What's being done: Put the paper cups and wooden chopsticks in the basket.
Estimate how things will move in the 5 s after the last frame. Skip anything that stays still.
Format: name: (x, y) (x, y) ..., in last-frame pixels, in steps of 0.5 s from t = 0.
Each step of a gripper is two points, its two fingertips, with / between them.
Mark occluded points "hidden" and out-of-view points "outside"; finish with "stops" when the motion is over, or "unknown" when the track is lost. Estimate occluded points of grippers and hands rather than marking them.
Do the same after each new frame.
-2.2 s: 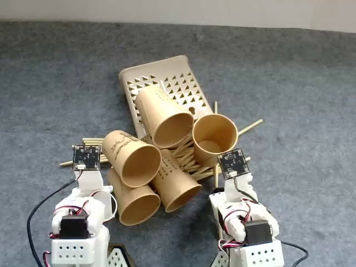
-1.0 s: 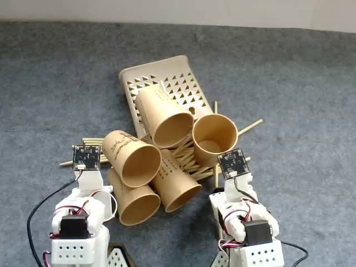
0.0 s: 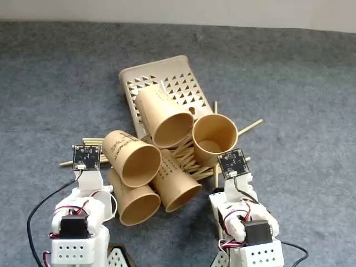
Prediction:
brown paper cup: (164, 116) (164, 116) (164, 116) (164, 116) (164, 115) (161, 115) (184, 124) (225, 138) (261, 154) (260, 181) (258, 194)
brown paper cup: (131, 158) (118, 159) (118, 159) (123, 157) (126, 158) stops
brown paper cup: (132, 195) (116, 212) stops
brown paper cup: (173, 181) (161, 196) (161, 196) (165, 196) stops
left gripper: (92, 186)/(99, 186) (79, 181)/(88, 178) (77, 179)/(90, 177) (73, 178)/(99, 174) (71, 178)/(103, 173) (71, 178)/(103, 173) (70, 178)/(101, 173) stops
right gripper: (220, 189)/(227, 187) (239, 180)/(246, 180) (250, 152)/(259, 152) (212, 131)/(223, 126) (186, 120)/(198, 113) (181, 122)/(189, 117) (205, 135)/(210, 132) (244, 153)/(250, 150) (277, 166)/(283, 164) (272, 181)/(280, 179) (265, 170)/(277, 168)

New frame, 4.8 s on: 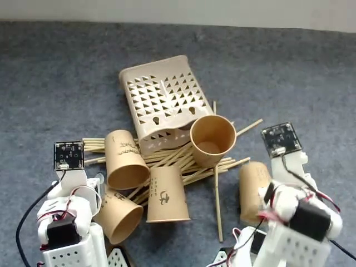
brown paper cup: (212, 141) (212, 141) (214, 141) (218, 153) (221, 171) (217, 172) stops
brown paper cup: (126, 160) (126, 160) (125, 160) (125, 160) (125, 160) (125, 160) (125, 160) (125, 160) (124, 160) (119, 160) (115, 160)
right gripper: (268, 182)/(279, 179) (260, 152)/(273, 152) (231, 144)/(243, 142) (233, 153)/(242, 152) (246, 160)/(253, 158) (245, 149)/(253, 148) (238, 138)/(248, 136) (212, 124)/(222, 121) (206, 121)/(216, 118) (209, 117)/(216, 115) (211, 113)/(217, 111)

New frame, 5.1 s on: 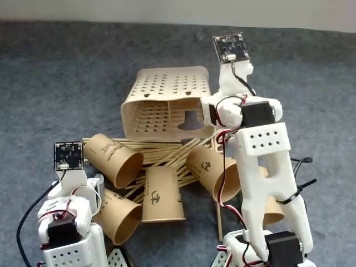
beige plastic basket: (169, 105) (162, 110) (159, 109) (160, 98) (158, 99) (161, 99) (164, 93) (166, 86) stops
right gripper: (211, 112)/(217, 111) (204, 113)/(210, 111) (204, 106)/(210, 105) (203, 95)/(209, 94) (201, 96)/(208, 95) (202, 96)/(209, 95) (201, 85)/(211, 83) (204, 90)/(217, 85) (215, 121)/(227, 114) (230, 168)/(241, 159) (229, 178)/(239, 169)

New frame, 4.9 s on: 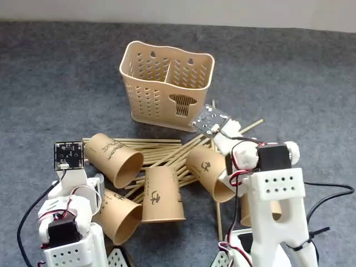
brown paper cup: (214, 173) (211, 172) (201, 168) (193, 146) (187, 110) (182, 75) (178, 73) (184, 71) (185, 69) (186, 77) (186, 78)
right gripper: (229, 179)/(239, 169) (226, 175)/(233, 169) (215, 168)/(220, 163) (212, 144)/(217, 139) (211, 111)/(216, 107) (206, 79)/(211, 75) (199, 73)/(204, 70) (201, 74)/(207, 71) (197, 52)/(204, 50) (199, 42)/(213, 43) (209, 81)/(223, 79)

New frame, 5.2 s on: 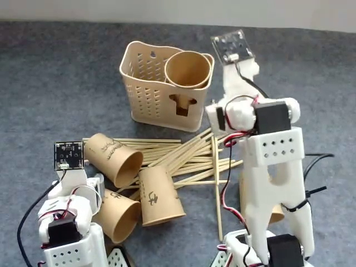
brown paper cup: (260, 196) (259, 196) (258, 196) (258, 195) (258, 175) (256, 170) (256, 169) (256, 165) (252, 159) (252, 143) (243, 118)
right gripper: (214, 101)/(228, 98) (255, 152)/(269, 144) (261, 179)/(273, 170) (266, 206)/(277, 196) (258, 192)/(269, 184) (256, 185)/(267, 178) (255, 187)/(264, 180) (257, 182)/(264, 177) (258, 173)/(265, 169) (266, 156)/(272, 154) (263, 134)/(269, 131)

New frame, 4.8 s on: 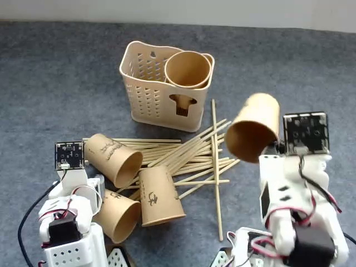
brown paper cup: (254, 129) (226, 102) (199, 77) (191, 75) (193, 58) (190, 66) (186, 75) stops
brown paper cup: (114, 160) (114, 160) (114, 160) (114, 160) (114, 160) (114, 160) (114, 160) (114, 160) (115, 159) (116, 157) (123, 144)
left gripper: (69, 178)/(101, 175) (69, 178)/(101, 175) (69, 178)/(101, 175) (69, 178)/(101, 175) (69, 178)/(101, 175) (69, 178)/(101, 175) (69, 178)/(101, 175) (69, 178)/(101, 175) (67, 176)/(100, 173) (63, 171)/(97, 168) (49, 165)/(96, 163)
right gripper: (273, 145)/(279, 142) (249, 119)/(255, 115) (221, 83)/(228, 80) (213, 77)/(219, 75) (213, 61)/(221, 59) (212, 75)/(222, 73) (211, 89)/(224, 87) (214, 114)/(227, 111) (216, 138)/(226, 136) (221, 146)/(226, 145) (220, 146)/(225, 144)

